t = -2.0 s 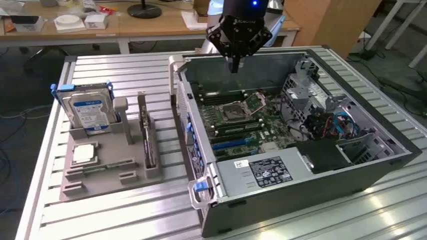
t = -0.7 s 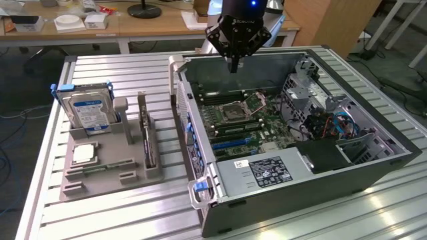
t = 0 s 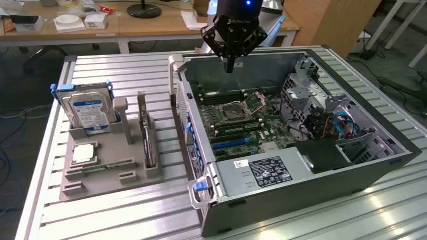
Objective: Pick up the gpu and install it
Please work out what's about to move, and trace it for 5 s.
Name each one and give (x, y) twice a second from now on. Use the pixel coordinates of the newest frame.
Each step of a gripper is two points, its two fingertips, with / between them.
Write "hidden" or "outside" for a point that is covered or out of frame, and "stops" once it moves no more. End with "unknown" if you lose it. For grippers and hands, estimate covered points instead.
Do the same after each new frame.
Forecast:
gripper: (228, 72)/(228, 72) (225, 72)/(225, 72) (222, 72)/(222, 72) (218, 73)/(218, 73) (214, 73)/(214, 73) (210, 73)/(209, 73) (205, 74)/(205, 74) (200, 74)/(200, 74) (195, 75)/(195, 75) (190, 75)/(190, 75) (183, 76)/(183, 76)

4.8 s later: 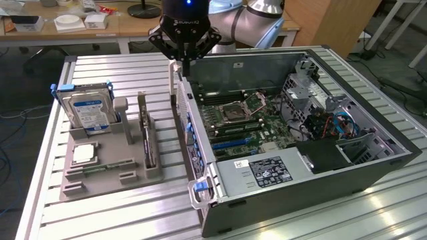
gripper: (187, 75)/(187, 75) (180, 76)/(180, 76) (175, 77)/(174, 77) (169, 77)/(169, 77) (164, 78)/(164, 78) (160, 78)/(160, 78) (156, 78)/(156, 78) (151, 79)/(151, 79) (145, 79)/(145, 79) (139, 80)/(139, 80) (135, 80)/(135, 80)

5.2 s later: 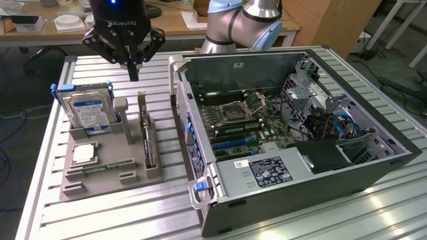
gripper: (135, 80)/(135, 80) (135, 80)/(135, 80) (135, 80)/(135, 80) (135, 80)/(135, 80) (141, 80)/(128, 81) (145, 79)/(123, 80) (145, 80)/(122, 81) (146, 85)/(122, 87) (147, 89)/(123, 91) (148, 92)/(125, 94) (148, 95)/(125, 97)

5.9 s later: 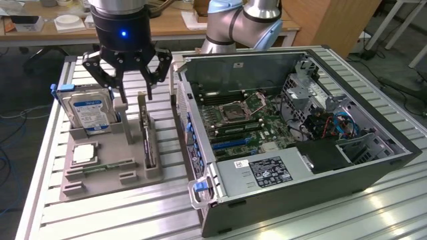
gripper: (149, 98)/(126, 101) (149, 100)/(127, 103) (150, 102)/(127, 104) (150, 103)/(128, 106) (150, 105)/(128, 108) (151, 107)/(129, 110) (151, 108)/(129, 111) (151, 109)/(129, 112) stops

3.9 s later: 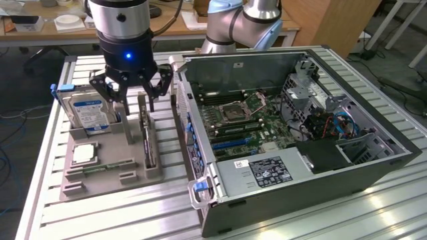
gripper: (151, 110)/(129, 113) (151, 111)/(130, 114) (151, 112)/(130, 115) (151, 113)/(130, 116) (152, 114)/(130, 117) (152, 115)/(130, 118) (152, 116)/(131, 119) (152, 117)/(131, 121) stops

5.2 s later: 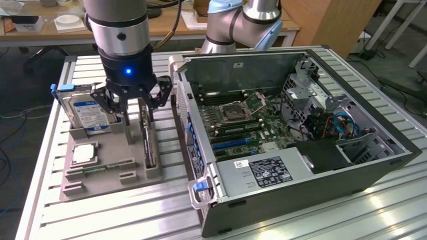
gripper: (151, 120)/(130, 123) (151, 120)/(130, 123) (151, 122)/(130, 125) (151, 124)/(130, 127) (151, 126)/(131, 129) (152, 127)/(131, 130) (152, 128)/(132, 132) (154, 130)/(134, 134) (154, 133)/(134, 136) (154, 135)/(135, 138) (154, 137)/(135, 141)

